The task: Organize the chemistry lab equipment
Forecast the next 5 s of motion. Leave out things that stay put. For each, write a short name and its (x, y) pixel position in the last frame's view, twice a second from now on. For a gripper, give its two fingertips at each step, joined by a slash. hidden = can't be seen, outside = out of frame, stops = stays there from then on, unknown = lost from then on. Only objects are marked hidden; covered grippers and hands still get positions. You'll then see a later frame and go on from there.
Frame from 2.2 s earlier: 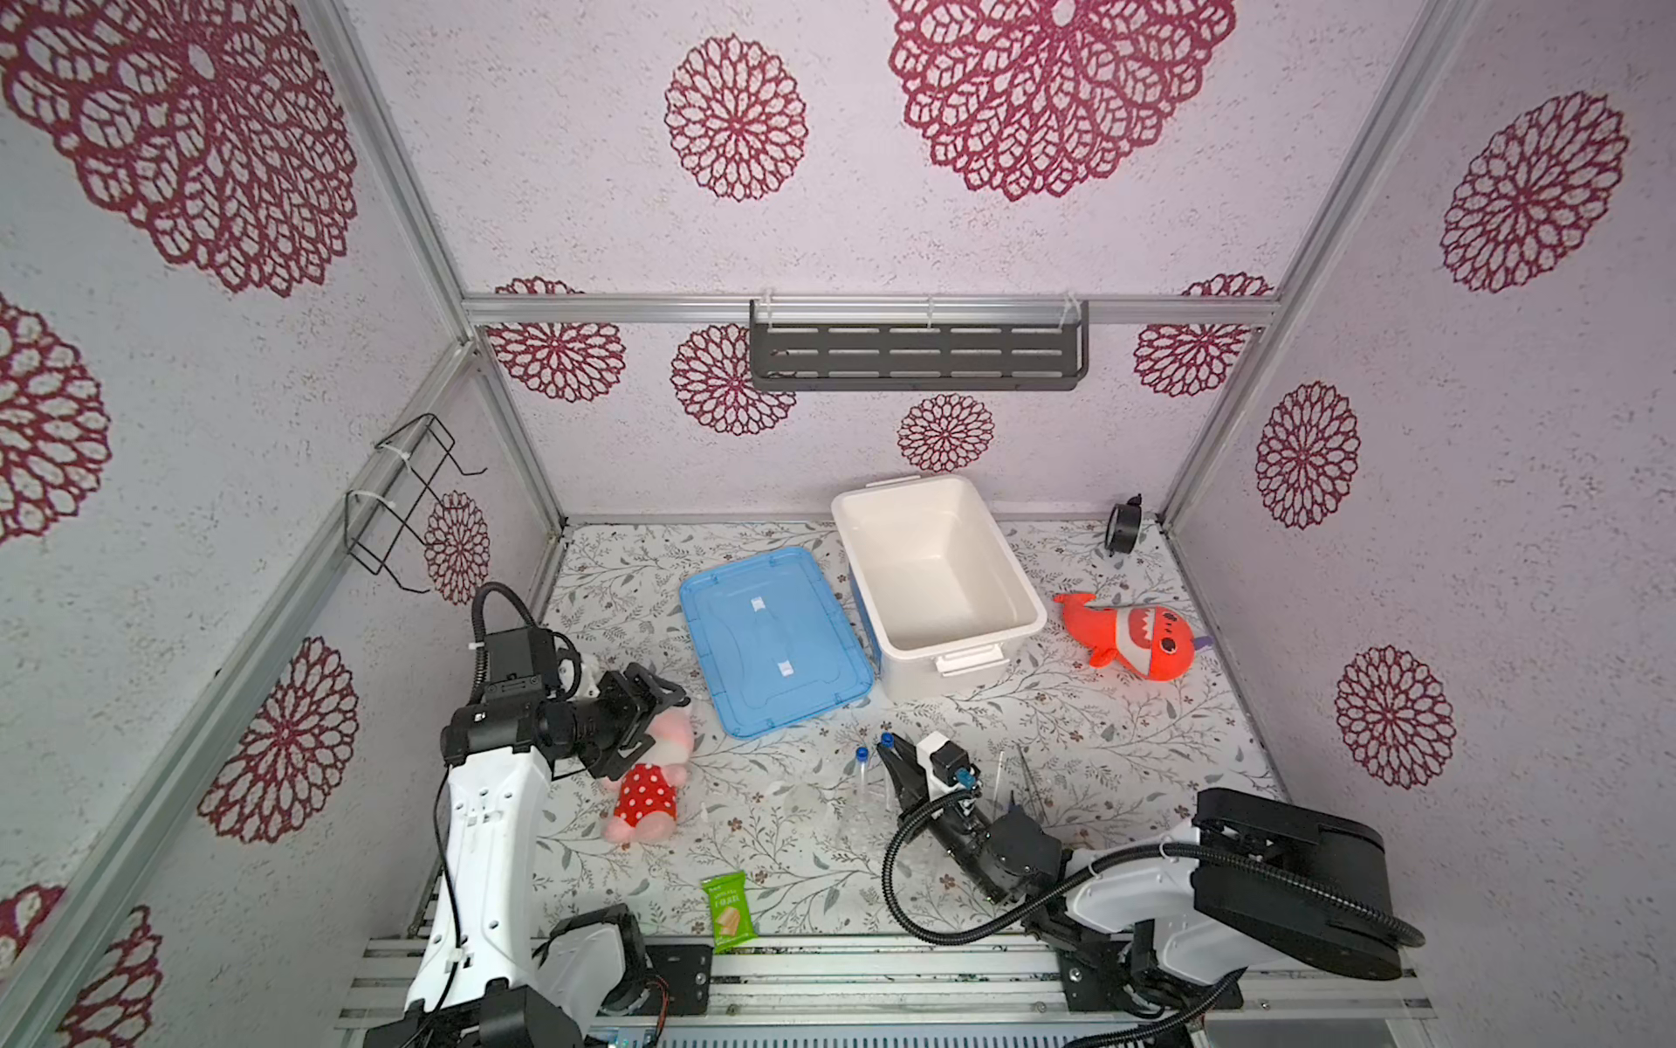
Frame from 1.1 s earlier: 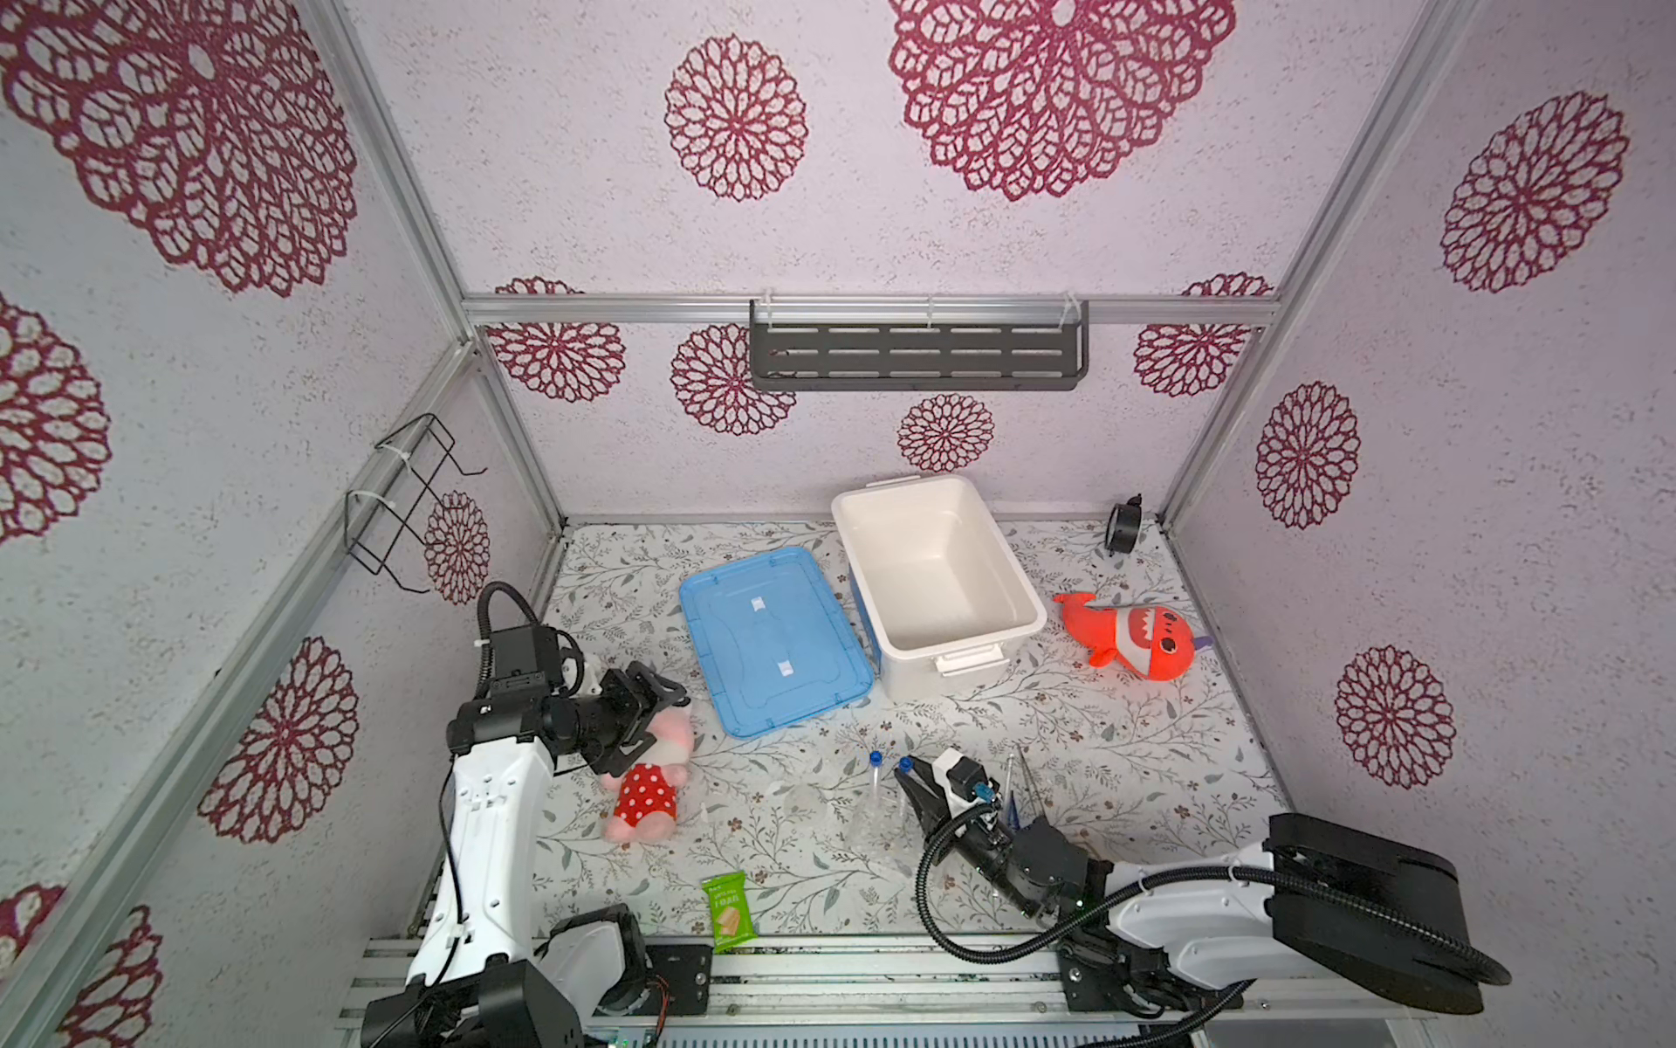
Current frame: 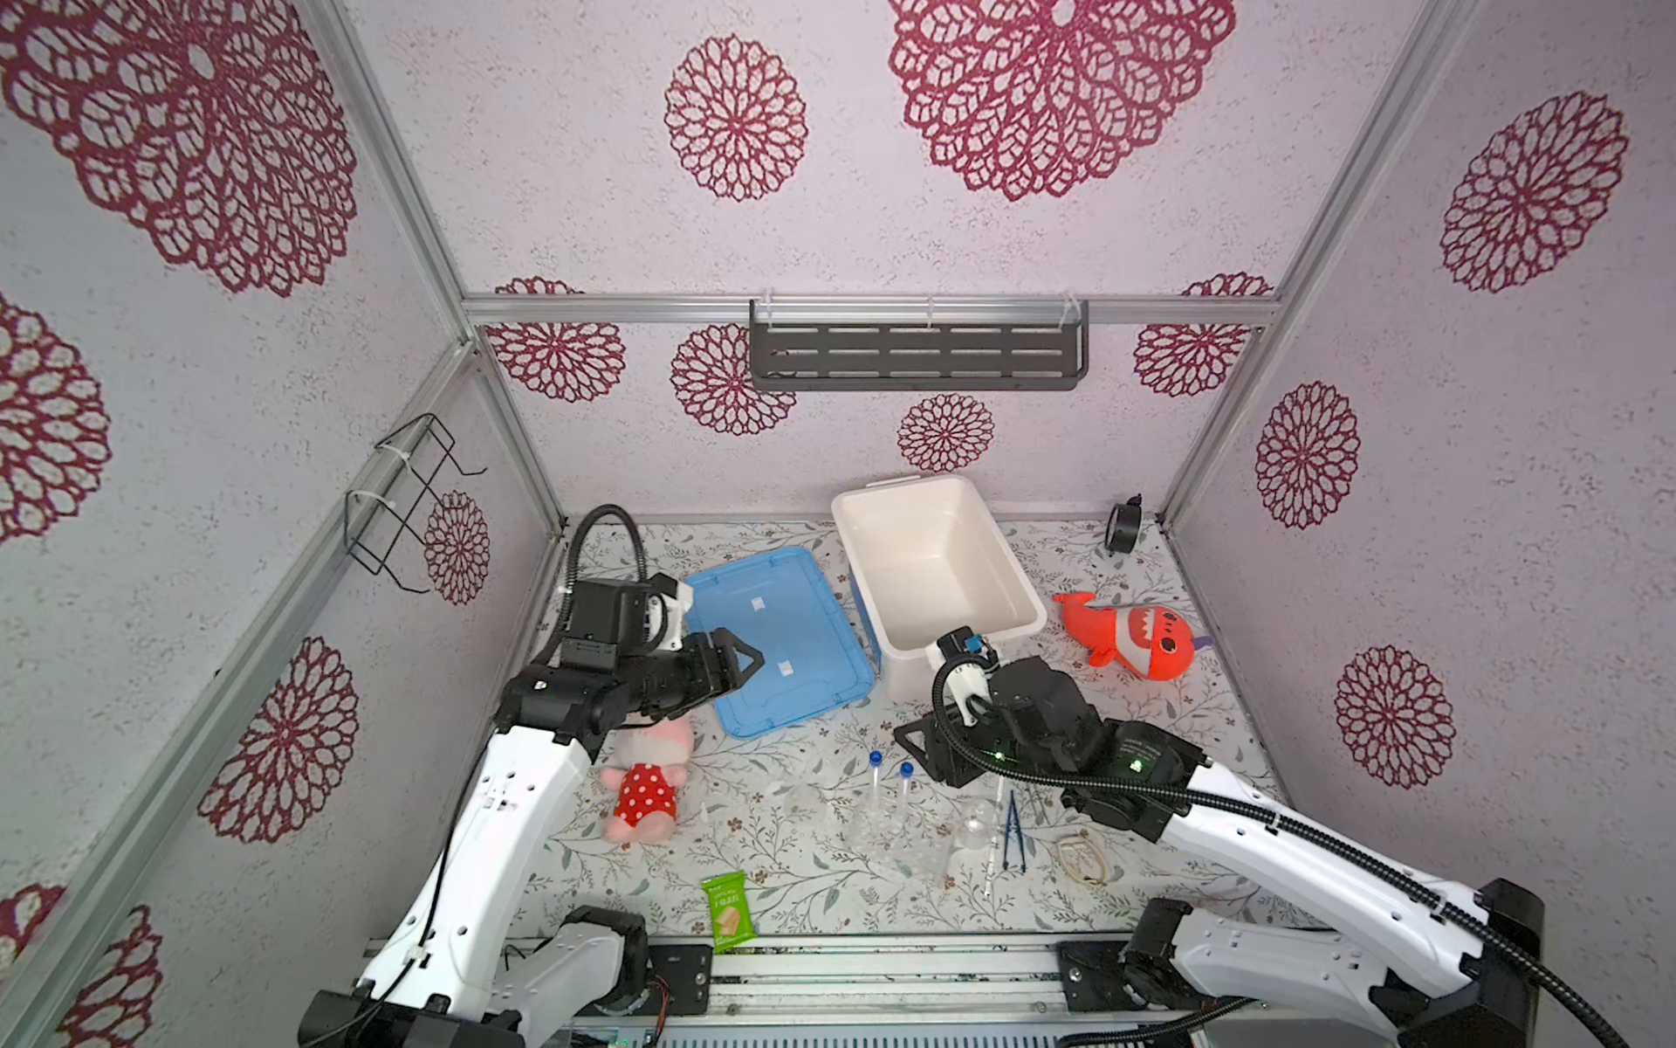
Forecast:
robot's left gripper: (724, 680)/(764, 660) (811, 715)/(848, 714) (838, 740)/(867, 742) (848, 753)/(875, 755) (840, 747)/(871, 751) (797, 714)/(832, 714) (707, 675)/(752, 664) (643, 684)/(694, 658) stops
robot's right gripper: (896, 734)/(924, 721) (904, 760)/(930, 755) (908, 761)/(928, 758) (908, 757)/(928, 755) (913, 755)/(937, 752) (914, 740)/(945, 735) (921, 832)/(961, 778) (941, 908)/(945, 826) (936, 881)/(949, 808) (936, 885)/(944, 811) (944, 890)/(949, 822)

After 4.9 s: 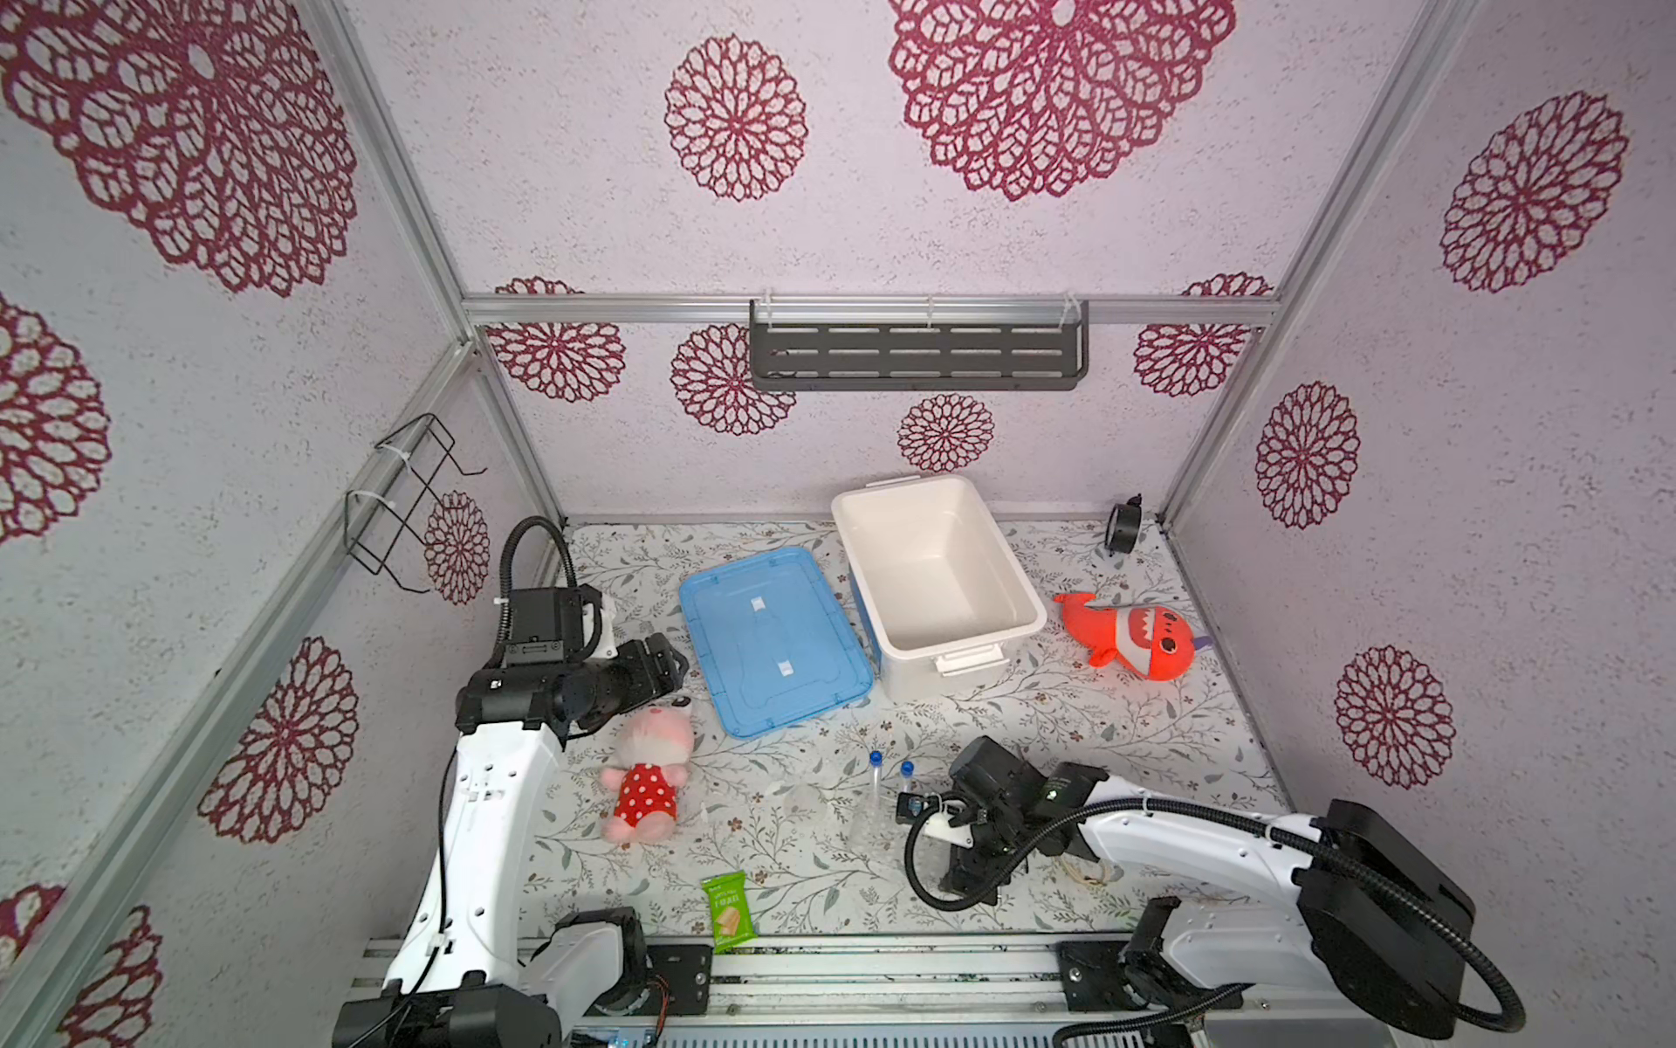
clear test tube rack: (901, 833) (901, 833) (897, 828) (889, 798) (868, 771) (847, 764) (819, 775) (807, 783) stops
blue-capped test tube: (875, 791) (875, 791) (867, 787) (860, 759) (839, 732) (818, 725) (787, 738) (770, 746) stops
blue-capped test tube: (904, 802) (904, 802) (898, 796) (888, 769) (865, 742) (845, 733) (813, 746) (798, 752) stops
small clear beaker: (801, 804) (801, 804) (801, 804) (801, 804) (801, 804) (801, 804) (789, 817) (780, 829) stops
robot's left gripper: (633, 690)/(685, 664) (631, 692)/(685, 666) (635, 693)/(688, 667) (639, 694)/(691, 667) (639, 695)/(691, 668) (636, 696)/(688, 669) (632, 696)/(685, 669) (633, 700)/(685, 672) (633, 701)/(685, 673) (631, 693)/(682, 663) (607, 659)/(661, 626)
robot's right gripper: (944, 889)/(950, 818) (938, 885)/(942, 823) (932, 880)/(936, 824) (915, 846)/(927, 796) (892, 817)/(906, 770) (874, 807)/(887, 761) (842, 821)/(851, 771) (833, 825)/(840, 775) (834, 830)/(842, 768) (848, 827)/(861, 758) (878, 766)/(916, 702)

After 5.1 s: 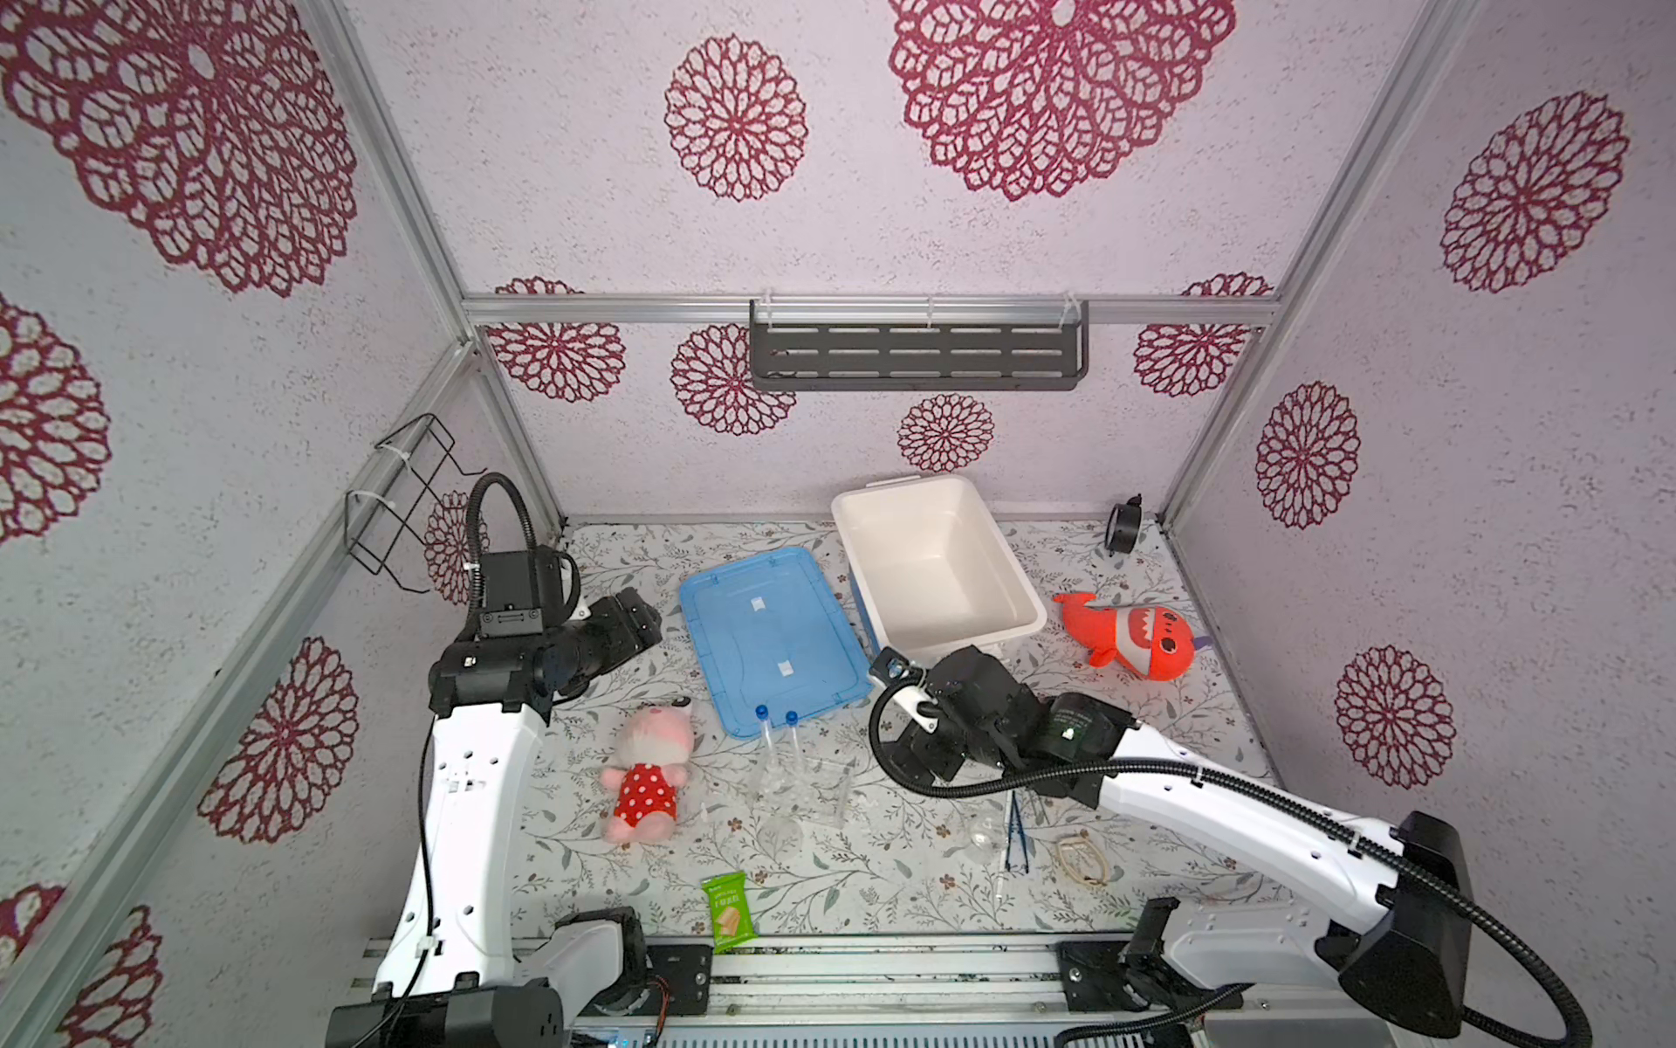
clear glass flask: (982, 831) (982, 831) (982, 831) (982, 831) (982, 831) (975, 726) (974, 630) (951, 608) (928, 624) (915, 633) (914, 634)
robot's left gripper: (604, 651)/(657, 617) (590, 656)/(641, 618) (599, 672)/(645, 631) (596, 643)/(642, 604) (602, 643)/(644, 600) (698, 588)/(738, 554) (806, 591)/(854, 569) (786, 623)/(836, 602) (698, 650)/(745, 619) (690, 653)/(738, 620) (639, 662)/(689, 624)
robot's right gripper: (886, 744)/(929, 684) (913, 750)/(962, 720) (991, 831)/(1033, 830) (979, 831)/(1000, 829) (992, 832)/(995, 831) (988, 714)/(991, 714) (997, 626)/(1000, 626) (958, 603)/(961, 603) (924, 633)/(927, 632) (913, 649)/(916, 648) (913, 632)/(934, 629)

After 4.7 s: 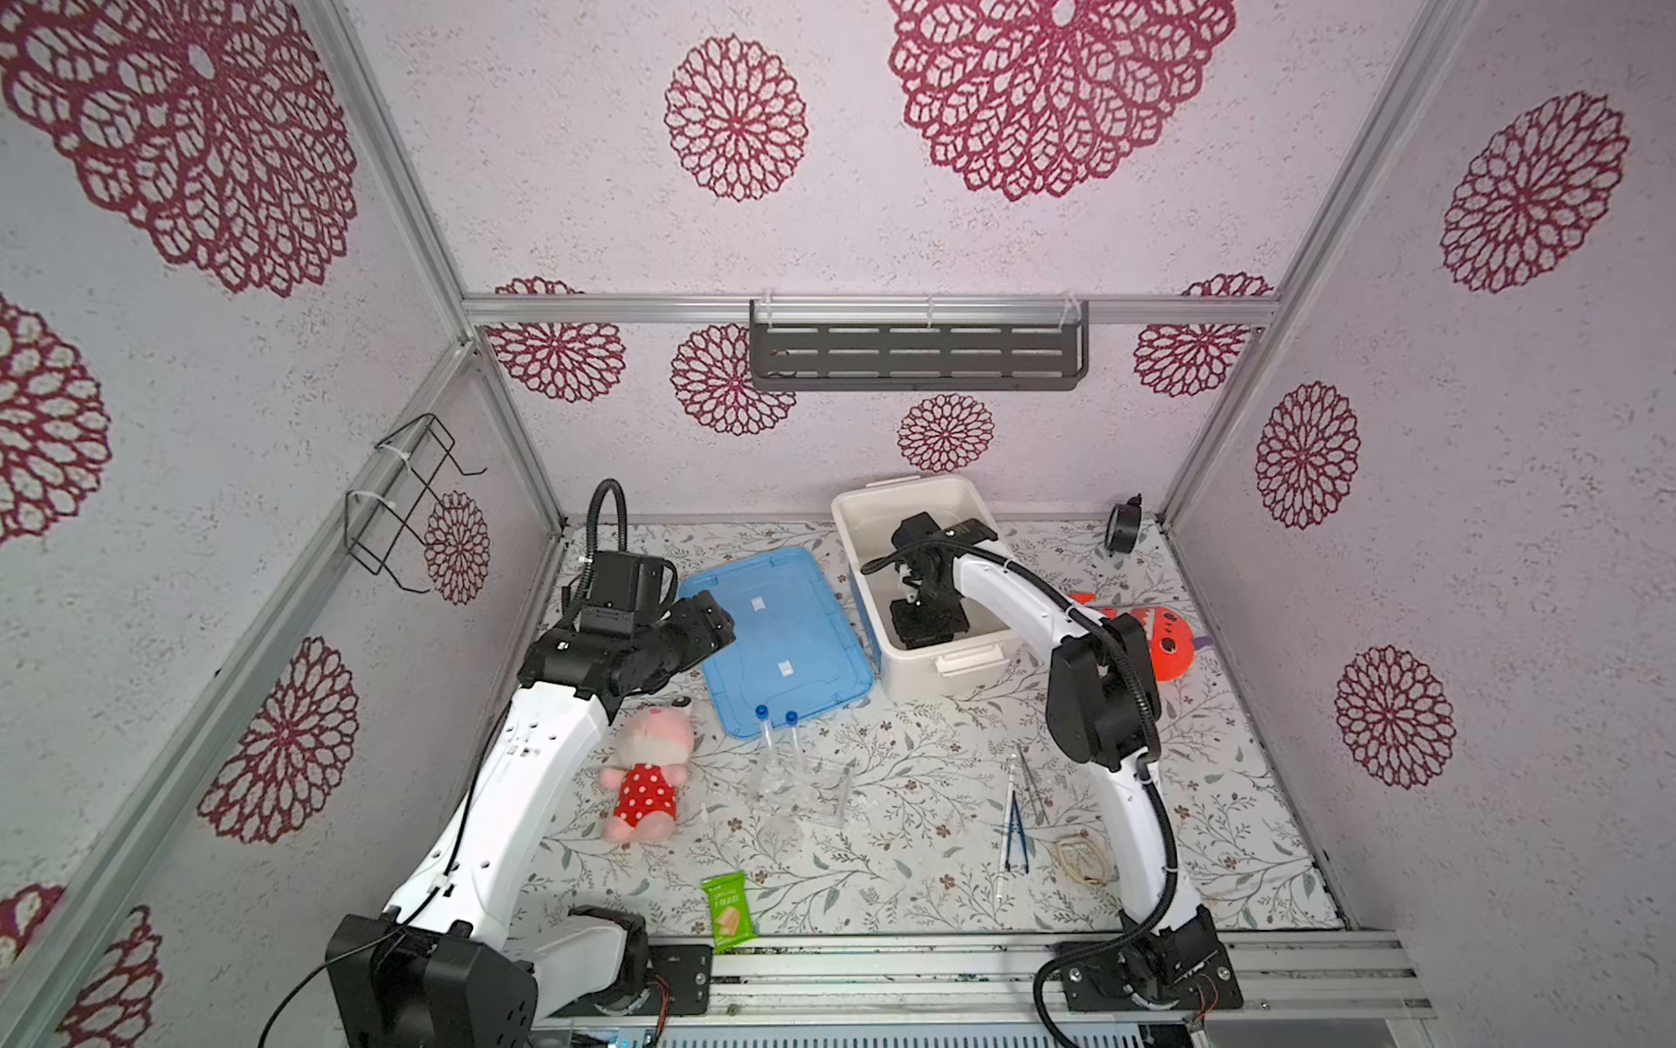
robot's left gripper: (679, 654)/(728, 620) (607, 673)/(657, 629) (568, 737)/(613, 682) (546, 753)/(587, 694) (552, 764)/(591, 704) (552, 763)/(591, 703) (555, 766)/(594, 707) (564, 774)/(600, 715) (571, 791)/(607, 731) (572, 789)/(609, 730) (578, 778)/(614, 720)
robot's right gripper: (910, 649)/(921, 647) (918, 591)/(944, 588) (804, 688)/(830, 670) (766, 833)/(787, 796) (769, 832)/(779, 814) (776, 825)/(781, 818) (771, 708)/(776, 701) (947, 559)/(954, 556) (973, 609)/(979, 607) (976, 630)/(983, 627) (965, 604)/(992, 594)

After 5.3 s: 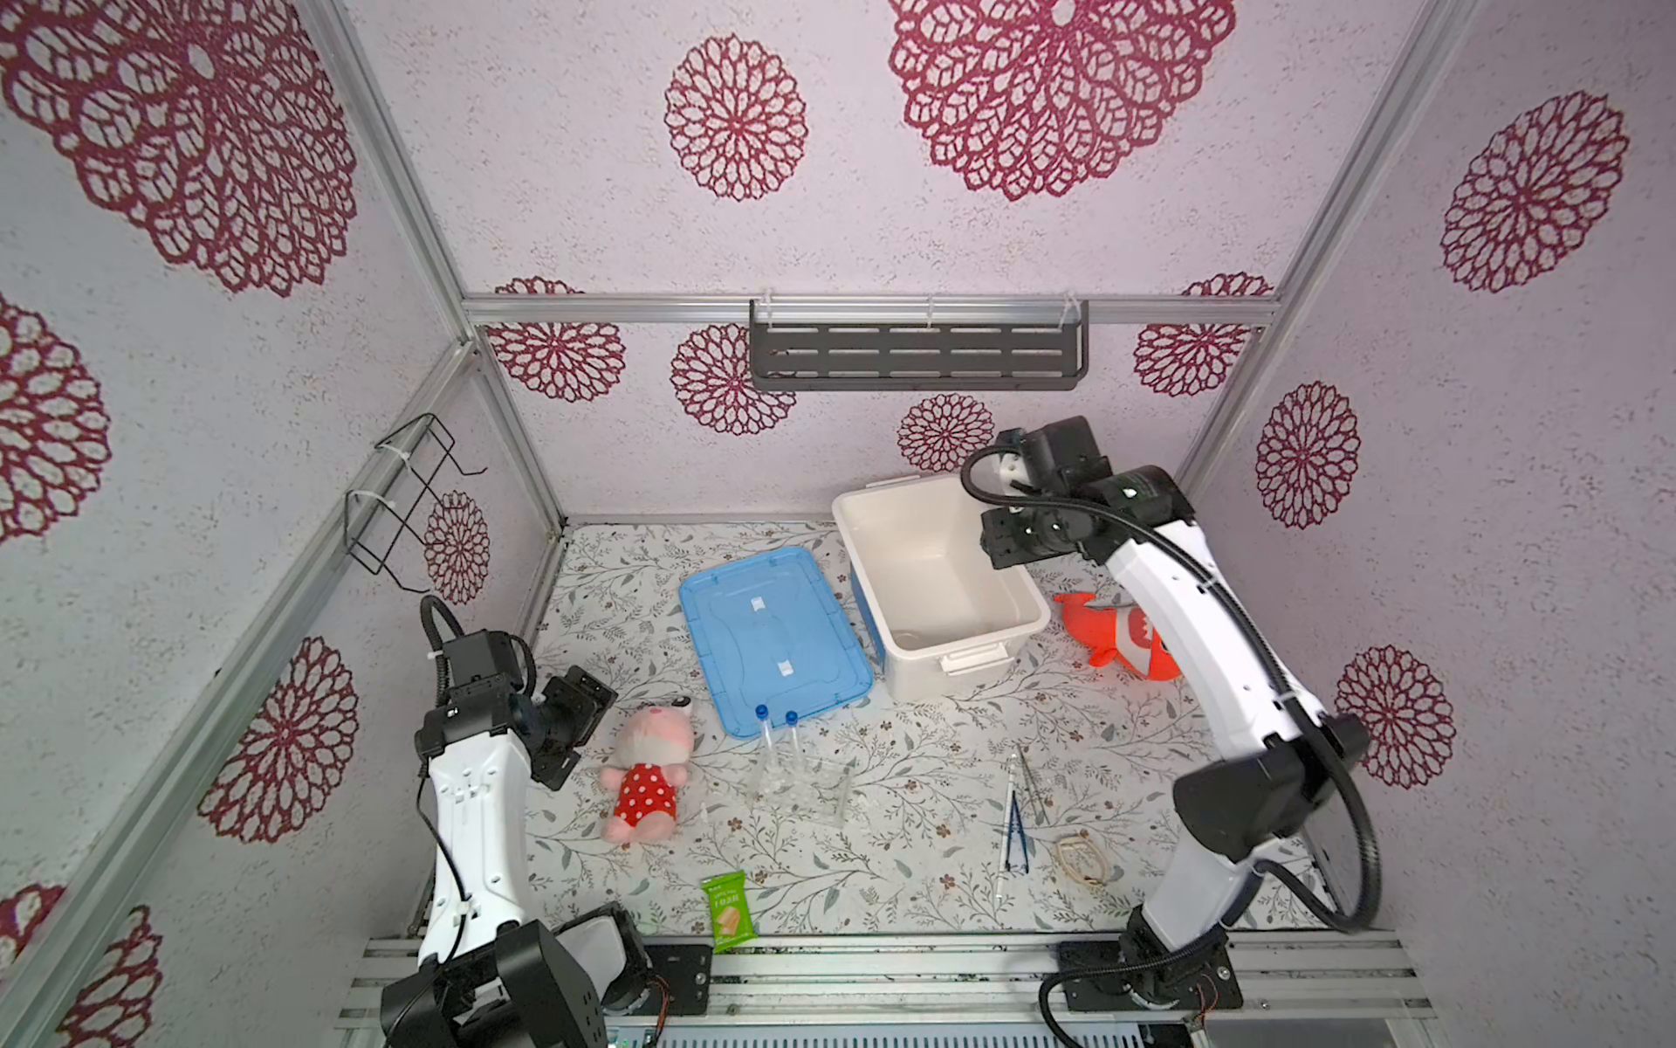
blue tweezers: (1013, 833) (1013, 833) (1013, 833) (1013, 833) (1013, 833) (1013, 833) (1024, 837) (1025, 837) (1024, 836) (1027, 838) (1032, 789)
robot's left gripper: (579, 753)/(613, 696) (558, 727)/(593, 671) (578, 714)/(620, 666) (595, 745)/(635, 695) (591, 734)/(627, 678) (591, 702)/(627, 648) (595, 689)/(631, 635) (596, 699)/(634, 646) (597, 723)/(638, 671) stops
robot's right gripper: (984, 544)/(1020, 536) (1038, 689)/(1075, 692) (1034, 803)/(1059, 815) (1019, 821)/(1043, 831) (1008, 826)/(1033, 832) (1011, 834)/(1027, 837) (1021, 836)/(1035, 839) (1020, 837)/(1044, 842) (1016, 822)/(1034, 825) (1019, 839)/(1031, 841) (1028, 782)/(1035, 784)

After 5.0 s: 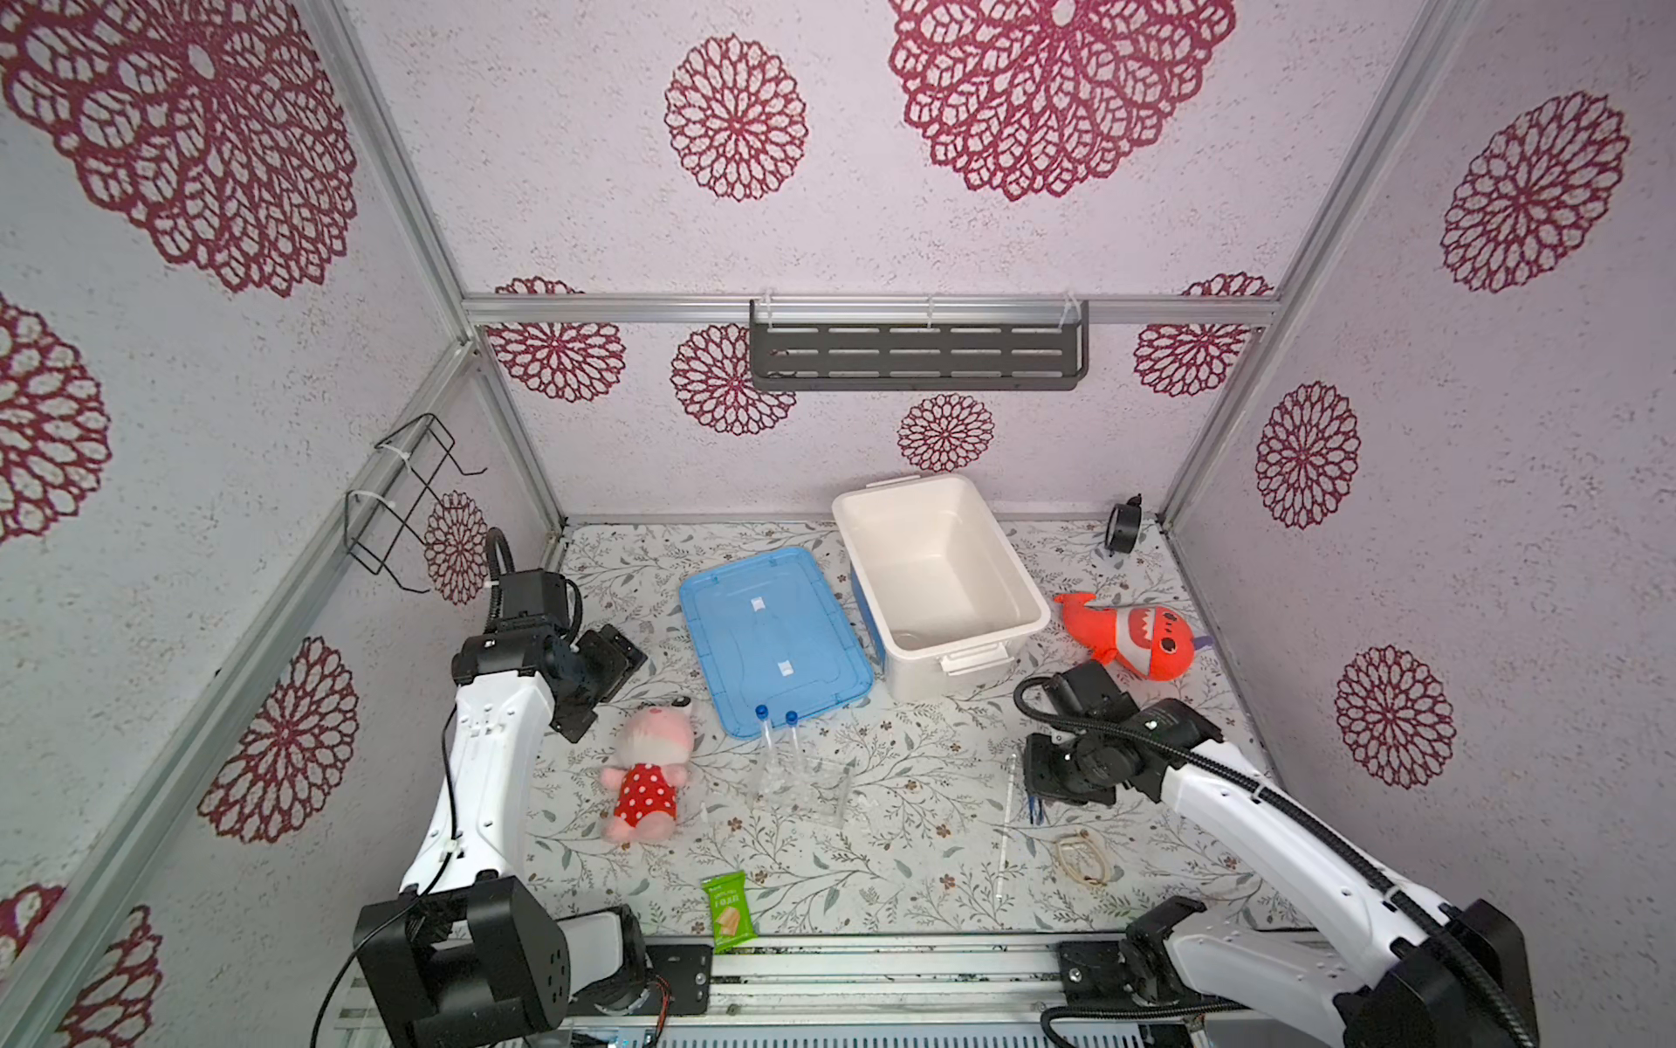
blue tweezers: (1032, 789) (1019, 621) (963, 577) (951, 578) (948, 586) stops
robot's left gripper: (597, 713)/(639, 662) (617, 705)/(653, 653) (633, 703)/(671, 653) (631, 686)/(669, 637) (621, 680)/(664, 634) (610, 672)/(655, 627) (603, 695)/(649, 648) (587, 722)/(642, 674) (592, 736)/(656, 690) (599, 734)/(662, 690) (606, 743)/(668, 699)
robot's right gripper: (1028, 783)/(1035, 784) (1011, 614)/(1019, 614) (953, 565)/(960, 564) (953, 575)/(960, 574) (946, 582)/(953, 581) (936, 577)/(951, 574) (950, 518)/(978, 517) (1025, 614)/(1058, 621) (1035, 788)/(1067, 798) (1027, 794)/(1054, 800) (1032, 790)/(1044, 792)

